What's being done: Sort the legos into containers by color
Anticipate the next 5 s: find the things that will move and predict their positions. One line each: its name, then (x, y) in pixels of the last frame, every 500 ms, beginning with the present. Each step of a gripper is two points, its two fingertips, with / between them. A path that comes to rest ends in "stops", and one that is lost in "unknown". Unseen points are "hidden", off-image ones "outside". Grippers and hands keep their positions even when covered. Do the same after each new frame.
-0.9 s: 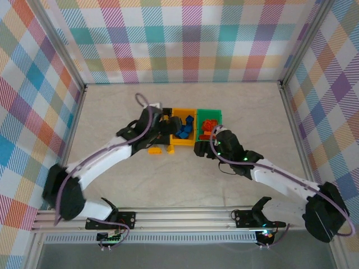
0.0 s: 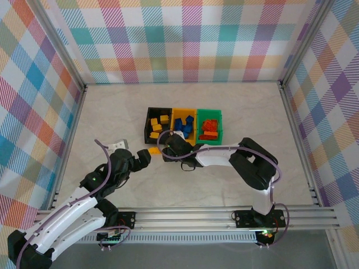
long yellow lego brick: (155, 150) (155, 150) (155, 150) (155, 150) (155, 150) hidden hidden hidden hidden (164, 128) (164, 127)
robot's left gripper: (128, 159)/(146, 152) (125, 160)/(143, 153) (123, 160)/(142, 154) (125, 162)/(144, 156) (133, 159)/(153, 155) (147, 150)/(165, 149) (149, 149)/(164, 149) (149, 148)/(161, 148) (152, 122)/(164, 120) (146, 120)/(166, 116) (122, 118)/(144, 113)
robot's right gripper: (166, 153)/(178, 151) (169, 149)/(174, 148) (174, 145)/(178, 145) (157, 123)/(161, 123) (155, 119)/(170, 116) (173, 125)/(190, 122) (177, 123)/(195, 120) (185, 127)/(203, 126) (194, 133)/(212, 132) (198, 134)/(217, 134) (212, 132)/(233, 134)

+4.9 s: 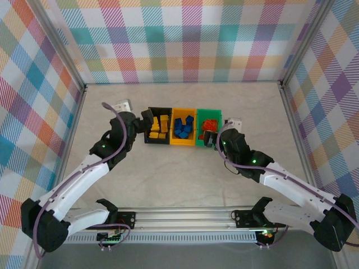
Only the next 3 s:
robot's left gripper: (124, 116)/(146, 111) (110, 128)/(130, 126) (113, 134)/(132, 132) stops
robot's right gripper: (209, 132)/(230, 134) (221, 135)/(242, 137) (224, 133)/(246, 135) (242, 127)/(263, 129) stops

